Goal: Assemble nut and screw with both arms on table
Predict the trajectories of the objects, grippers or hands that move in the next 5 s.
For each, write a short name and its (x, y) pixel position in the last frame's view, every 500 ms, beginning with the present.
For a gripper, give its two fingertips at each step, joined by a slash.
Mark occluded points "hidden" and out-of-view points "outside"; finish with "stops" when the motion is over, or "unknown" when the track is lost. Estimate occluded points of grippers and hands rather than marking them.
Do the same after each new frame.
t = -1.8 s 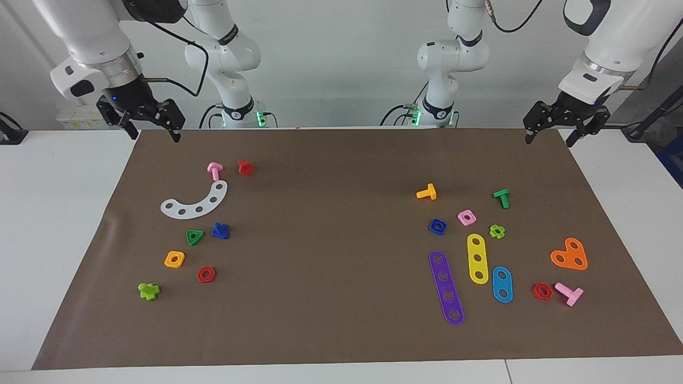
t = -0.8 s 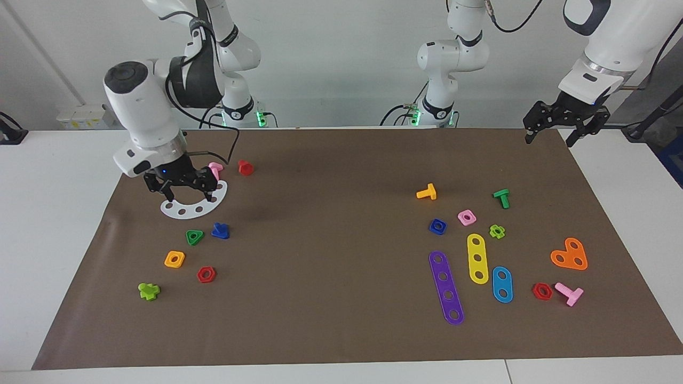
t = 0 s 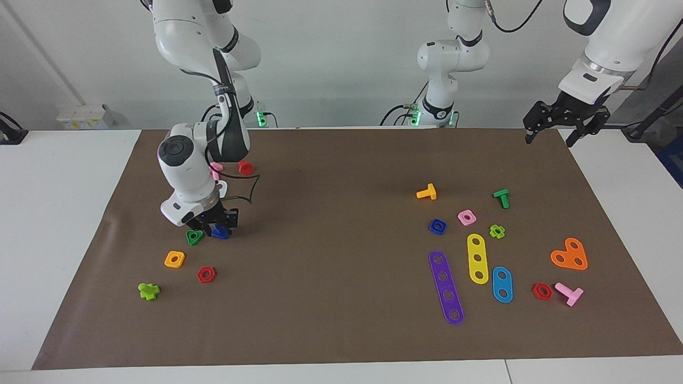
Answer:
blue triangular-head screw: (220, 231) (220, 231) (222, 231) (220, 229) (251, 221) (298, 218) (328, 218) (335, 220) stops
robot's left gripper: (531, 140)/(569, 143) (531, 140)/(569, 143) (531, 140)/(569, 143) (531, 140)/(569, 143) (531, 140)/(569, 143) (531, 140)/(569, 143) (531, 140)/(569, 143) (529, 140)/(567, 142) (514, 149)/(553, 152) (463, 181)/(499, 185) (437, 213)/(469, 218)
robot's right gripper: (210, 234)/(229, 232) (214, 231)/(228, 230) (218, 229)/(225, 228) (217, 227)/(223, 227) (240, 220)/(246, 221) (307, 214)/(313, 214) (331, 217)/(337, 217) (328, 216)/(344, 218) (278, 207)/(309, 212) (195, 177)/(229, 182) (159, 142)/(195, 145)

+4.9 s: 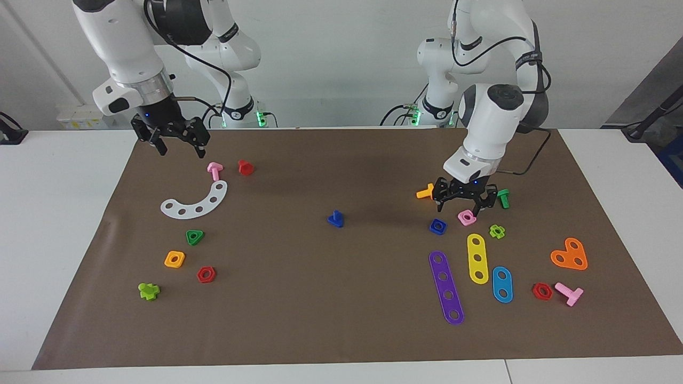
blue square nut: (438, 226) (438, 226) (438, 226) (438, 226) (438, 226) (440, 226) (415, 223) (376, 218) (360, 216) (347, 214) (339, 213)
robot's left gripper: (441, 209)/(474, 213) (425, 220)/(454, 225) (422, 221)/(450, 225) (424, 223)/(449, 227) (427, 226)/(452, 230) (432, 228)/(446, 230) (413, 231)/(429, 233) (369, 224)/(384, 225) (341, 216)/(355, 218) (335, 215)/(350, 217) (332, 215)/(347, 218)
robot's right gripper: (166, 152)/(201, 155) (152, 137)/(190, 140) (152, 138)/(190, 140) (154, 137)/(192, 140) stops

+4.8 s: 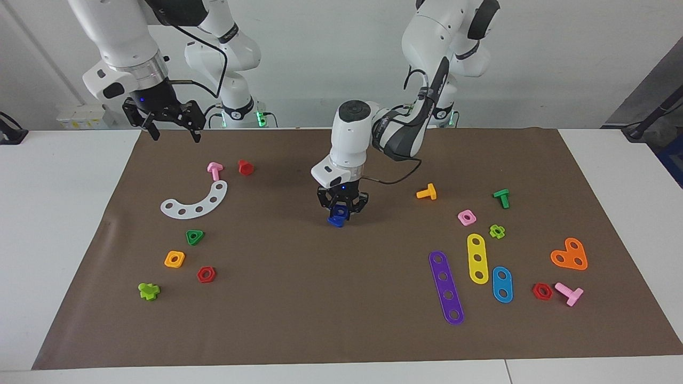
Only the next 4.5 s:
robot's left gripper: (332, 216)/(347, 218) (331, 215)/(345, 218) (330, 216)/(344, 218) (327, 215)/(347, 218) (327, 209)/(356, 214) (368, 198)/(400, 200) (423, 189)/(457, 188) (467, 176)/(502, 178) (495, 167)/(533, 169) (516, 144)/(555, 145)

